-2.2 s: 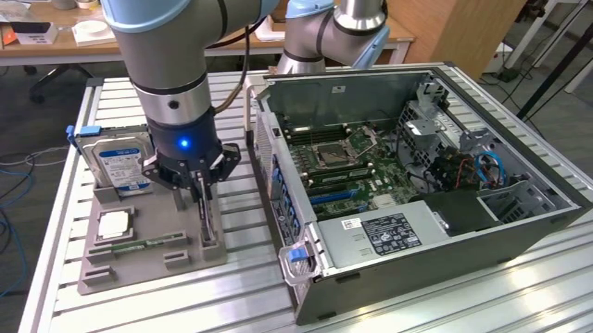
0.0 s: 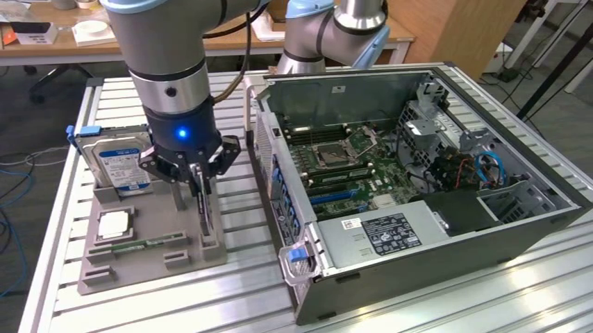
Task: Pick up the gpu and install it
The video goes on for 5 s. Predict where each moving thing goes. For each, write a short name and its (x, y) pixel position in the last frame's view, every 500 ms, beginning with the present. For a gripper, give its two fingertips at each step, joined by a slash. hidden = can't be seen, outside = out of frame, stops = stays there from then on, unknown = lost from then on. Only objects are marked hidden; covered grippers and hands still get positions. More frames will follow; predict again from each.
graphics card: (204, 198) (204, 197) (203, 196) (203, 194) (203, 193) (202, 191) (202, 189) (201, 187) stops
gripper: (208, 192)/(197, 194) (208, 191)/(197, 192) (207, 189)/(197, 191) (207, 188)/(196, 190) (207, 186)/(196, 188) (207, 185)/(196, 186) (206, 183)/(195, 185) (206, 181)/(195, 183) stops

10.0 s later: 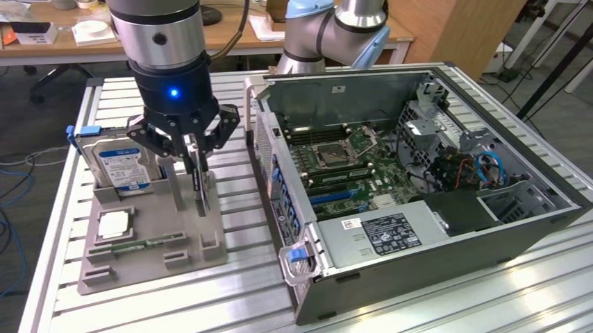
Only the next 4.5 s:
graphics card: (199, 174) (199, 173) (199, 172) (198, 169) (198, 167) (197, 165) (197, 164) stops
gripper: (204, 169)/(192, 171) (204, 169)/(192, 171) (204, 167)/(192, 168) (203, 164)/(191, 166) (203, 162)/(191, 164) (203, 160)/(191, 162) stops

